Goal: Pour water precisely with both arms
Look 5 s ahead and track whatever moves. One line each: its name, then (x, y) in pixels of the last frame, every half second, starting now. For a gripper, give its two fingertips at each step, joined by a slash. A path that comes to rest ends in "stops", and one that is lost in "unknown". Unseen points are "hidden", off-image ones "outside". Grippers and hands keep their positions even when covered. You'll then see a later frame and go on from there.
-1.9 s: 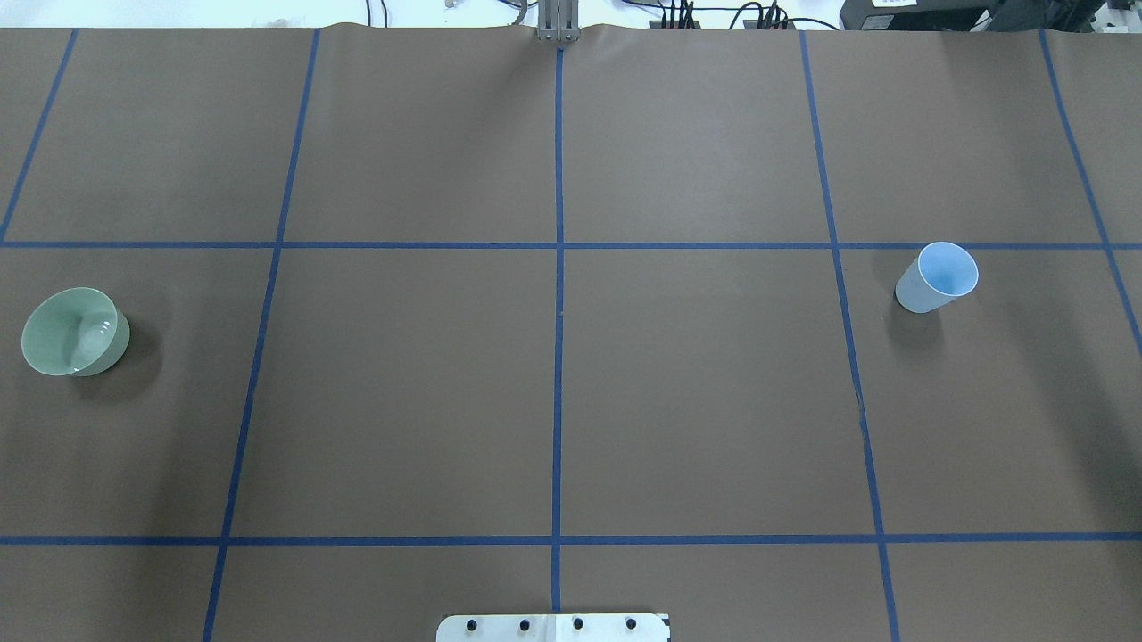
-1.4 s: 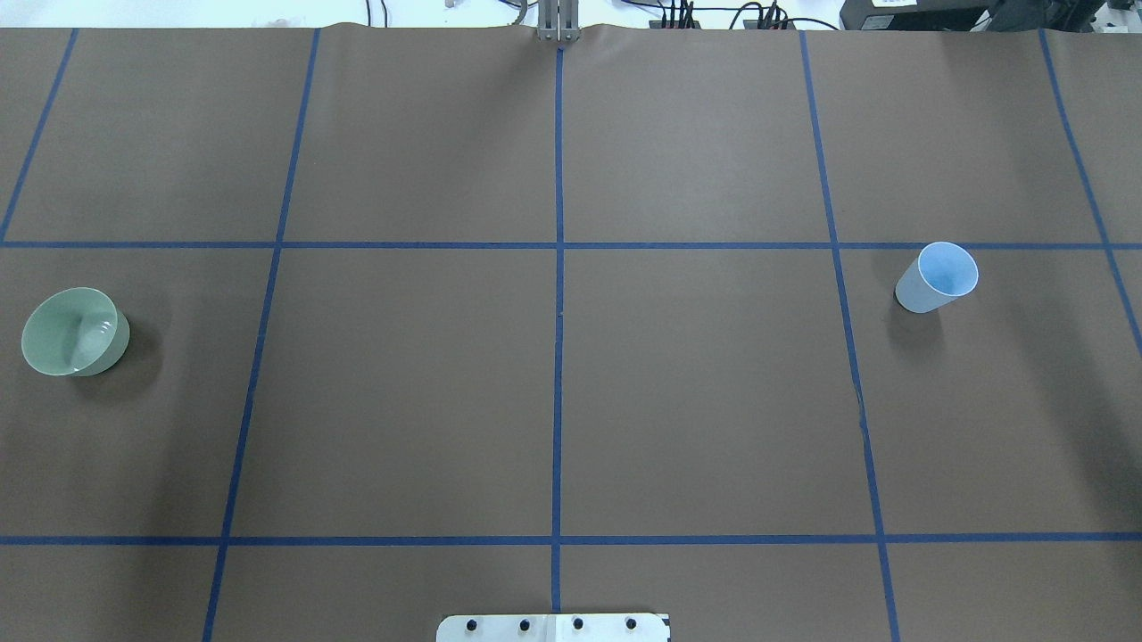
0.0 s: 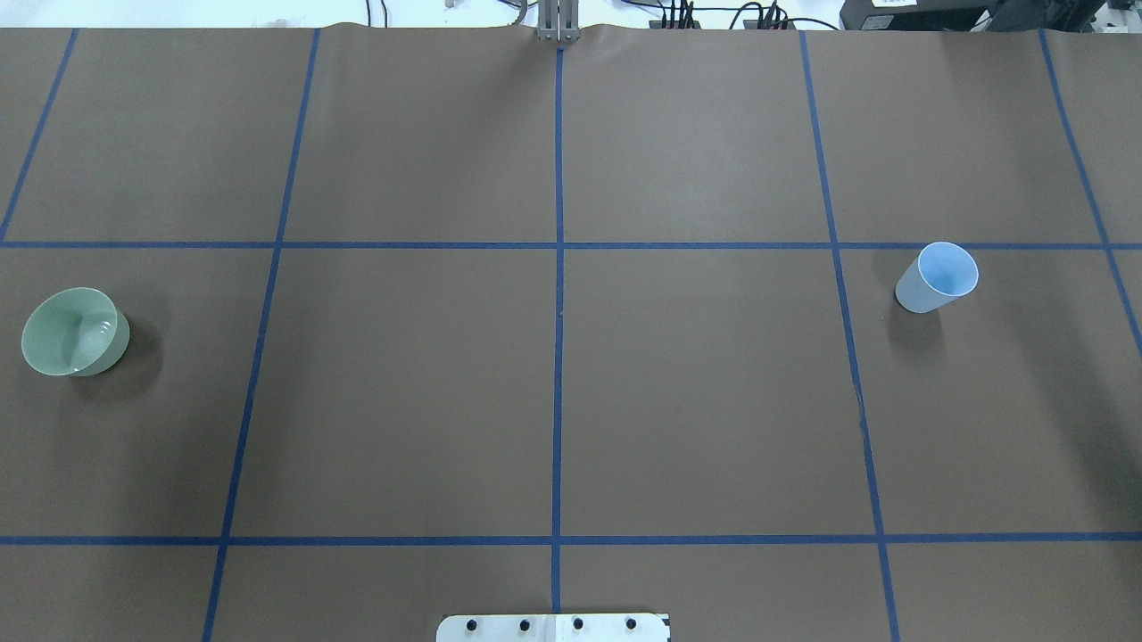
pale green bowl: (75, 332) (75, 332) (75, 332) (75, 332) (75, 332) (79, 330) (146, 303) (230, 281) (428, 292) (513, 307) (557, 321)
robot's left gripper: outside outside outside/(21, 315) outside/(41, 333) outside/(50, 340) (13, 336)/(49, 341) (59, 325)/(61, 325) (188, 287)/(190, 287) (394, 300)/(395, 299) (494, 315)/(496, 314) (512, 328)/(513, 328)

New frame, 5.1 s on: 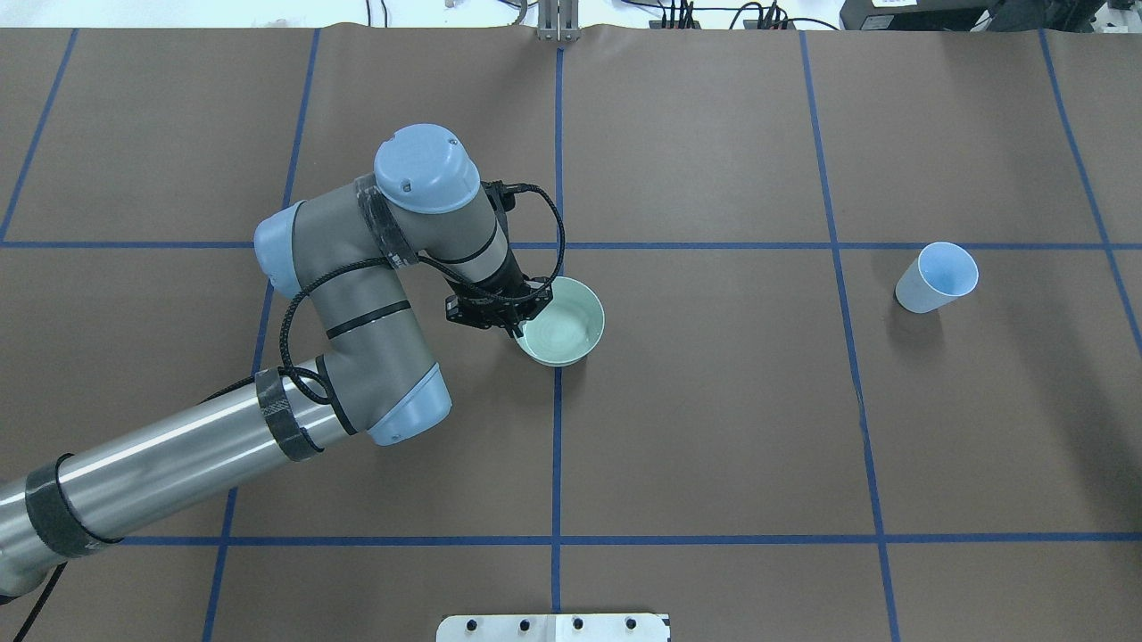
robot's left gripper: (512, 329)/(514, 328) (514, 329)/(516, 329) (501, 330)/(529, 325) (488, 317)/(532, 308) (454, 325)/(498, 316) (448, 324)/(492, 315) (446, 320)/(490, 311) (439, 323)/(483, 313) stops
robot's right gripper: outside outside outside outside (1065, 291)/(1103, 259) (993, 316)/(1030, 275) (970, 331)/(1008, 293) (952, 328)/(992, 292) (936, 324)/(979, 290) (927, 323)/(969, 290) (920, 319)/(963, 288)

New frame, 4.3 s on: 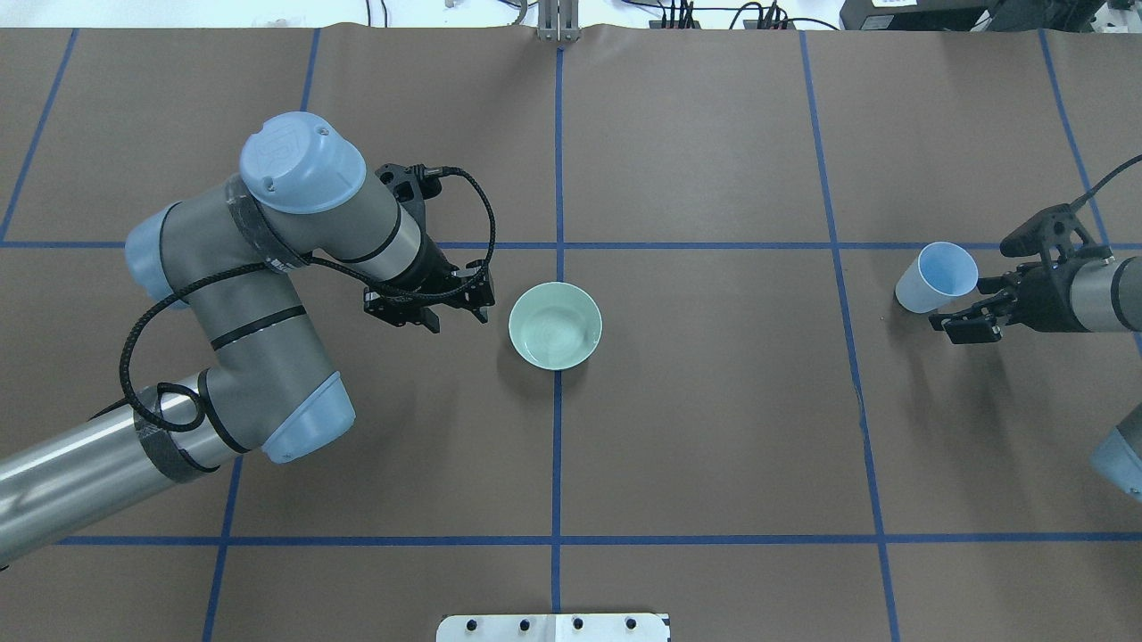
robot's right gripper: (930, 323)/(973, 289) (924, 322)/(967, 289) (915, 318)/(960, 288) (914, 318)/(958, 288) (917, 316)/(960, 287) (919, 307)/(964, 278) (914, 300)/(959, 271) (907, 297)/(952, 268) (904, 296)/(948, 266) (905, 295)/(946, 266) (904, 291)/(938, 267)

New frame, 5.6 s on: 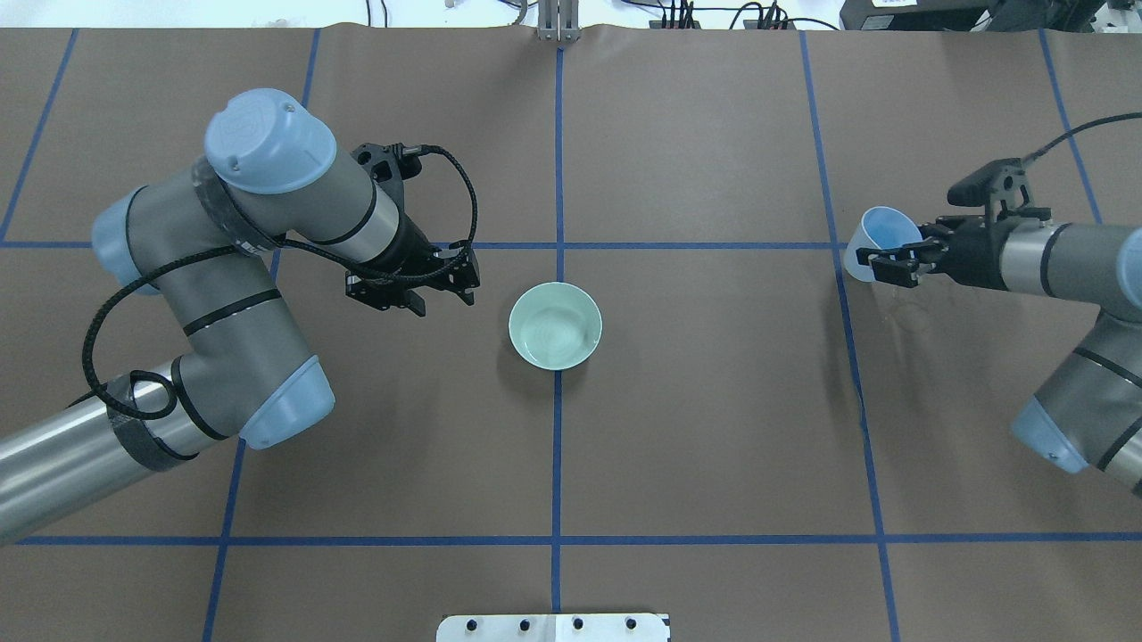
light blue cup: (883, 244) (847, 242) (712, 273) (634, 304) hidden hidden hidden hidden (626, 290) (621, 276) (620, 263)
robot's left gripper: (422, 308)/(466, 297) (365, 281)/(408, 271) (275, 263)/(319, 256) (241, 263)/(284, 258) (230, 265)/(273, 260) (224, 267)/(268, 263) stops
robot's right gripper: (857, 257)/(890, 236) (766, 243)/(805, 224) (653, 278)/(697, 257) (611, 320)/(654, 296) (590, 327)/(635, 301) (585, 327)/(629, 298) (588, 325)/(629, 291) (595, 319)/(628, 278) (600, 311)/(616, 261) (595, 301)/(599, 249) (612, 295)/(604, 242)

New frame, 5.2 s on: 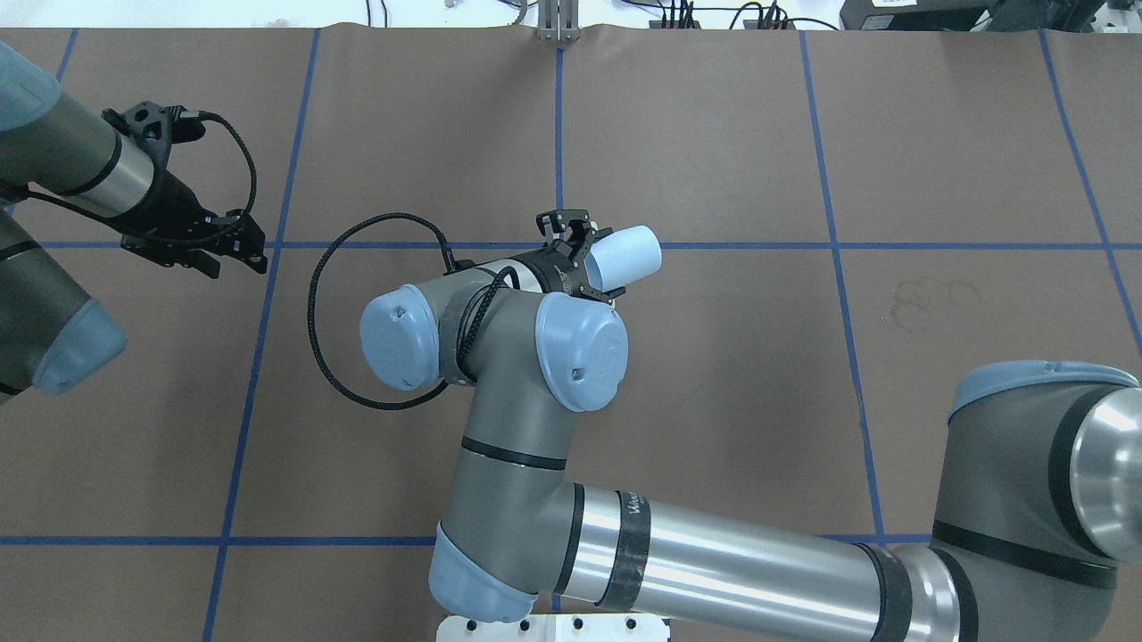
light blue cup: (623, 259) (621, 247) (607, 248) (619, 262) (698, 257) (823, 245) (959, 253) (1037, 270) (1026, 292) (1019, 315) (1011, 331)
robot's right gripper: (618, 289)/(605, 237) (624, 279)/(603, 229) (604, 277)/(586, 226) (589, 290)/(598, 237) (690, 263)/(729, 223) (795, 262)/(843, 238) (963, 262)/(1013, 247) (1014, 276)/(1059, 270) (990, 298)/(1032, 290) (993, 323)/(1034, 313) (983, 337)/(1024, 326)

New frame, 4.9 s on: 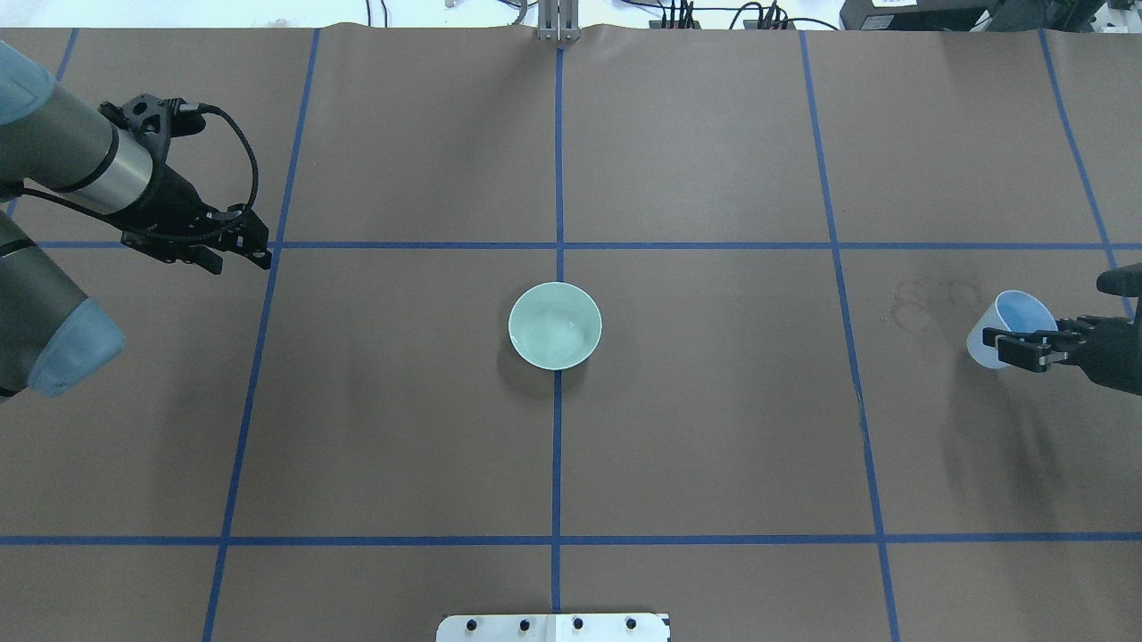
pale green bowl: (555, 326) (555, 326) (555, 326) (555, 326) (555, 326) (555, 326) (555, 326) (555, 326) (550, 325) (426, 309) (353, 300)
robot's left gripper: (220, 267)/(266, 262) (220, 267)/(266, 262) (220, 267)/(265, 262) (223, 268)/(268, 263) (301, 278)/(348, 269) (444, 305)/(490, 297) (482, 332)/(525, 327) (488, 337)/(523, 333) (502, 327)/(504, 327) (404, 306)/(405, 306) (172, 302)/(174, 302)
robot's right gripper: (984, 336)/(1024, 325) (977, 343)/(1032, 328) (974, 342)/(1030, 327) (981, 330)/(1036, 315) (1024, 294)/(1080, 280) (1088, 236)/outside (1125, 227)/outside (1130, 221)/outside (1129, 221)/outside (1127, 219)/outside (1134, 225)/outside

